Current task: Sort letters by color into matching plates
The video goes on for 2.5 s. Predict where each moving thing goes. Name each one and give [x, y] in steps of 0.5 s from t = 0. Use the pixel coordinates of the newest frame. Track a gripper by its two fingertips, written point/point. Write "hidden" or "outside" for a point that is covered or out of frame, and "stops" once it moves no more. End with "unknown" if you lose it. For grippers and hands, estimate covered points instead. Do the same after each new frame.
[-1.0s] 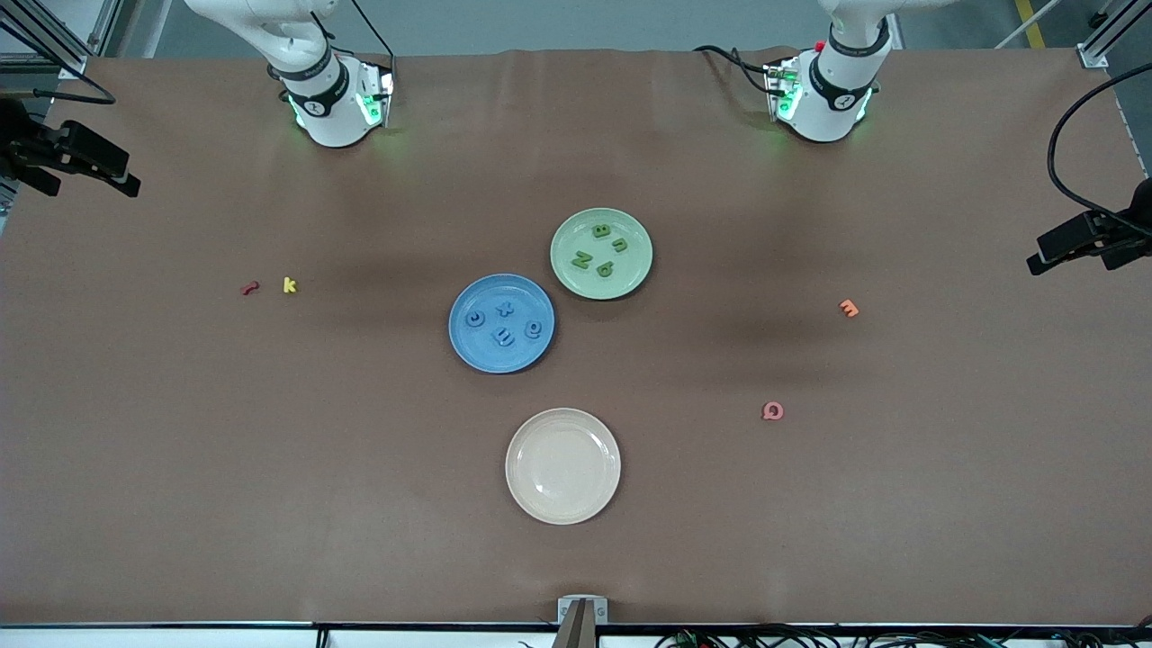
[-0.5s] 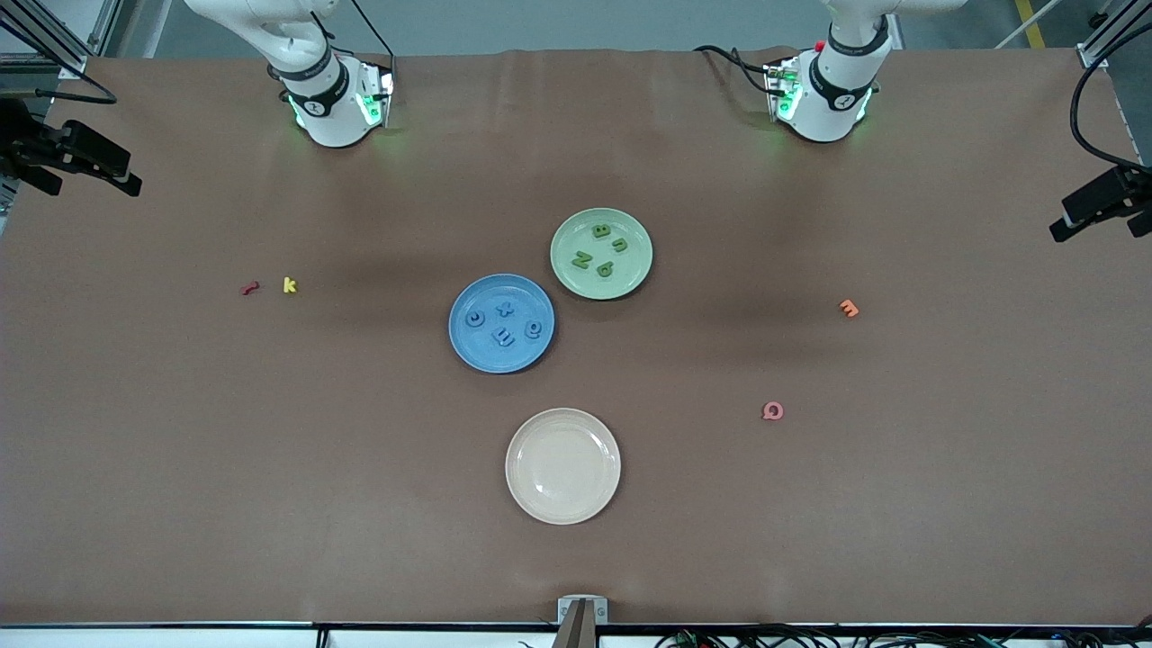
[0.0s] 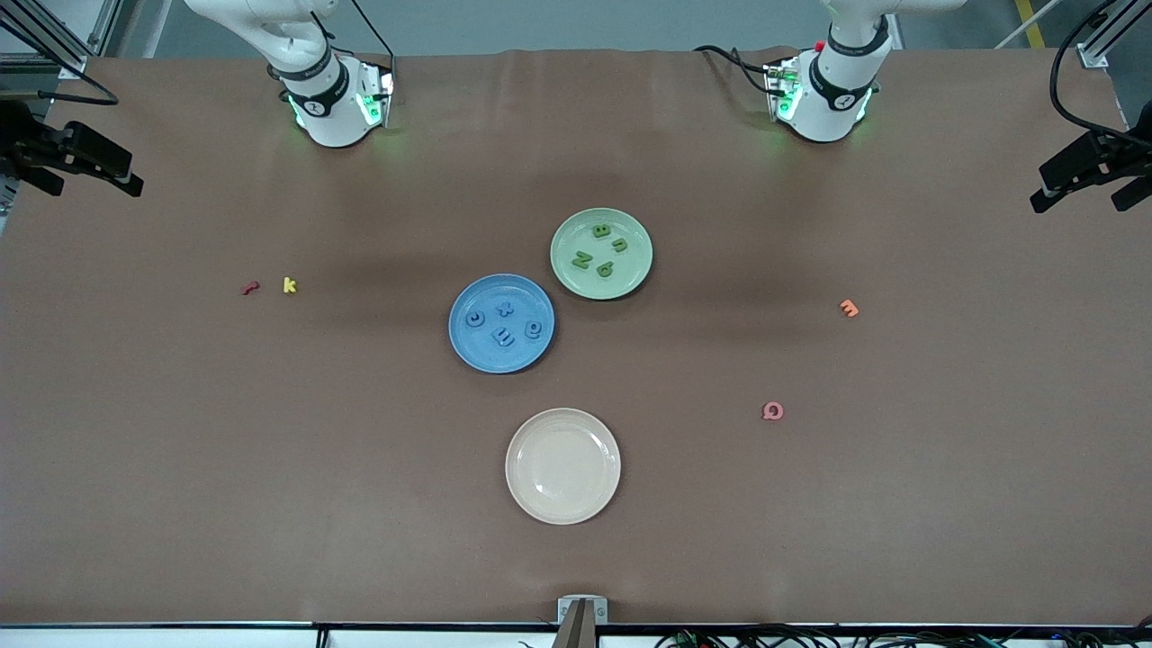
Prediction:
robot's left gripper: [1036, 209]/[1110, 207] [1046, 233]/[1124, 231] [1036, 238]/[1114, 237] [1026, 241]/[1104, 241] stops

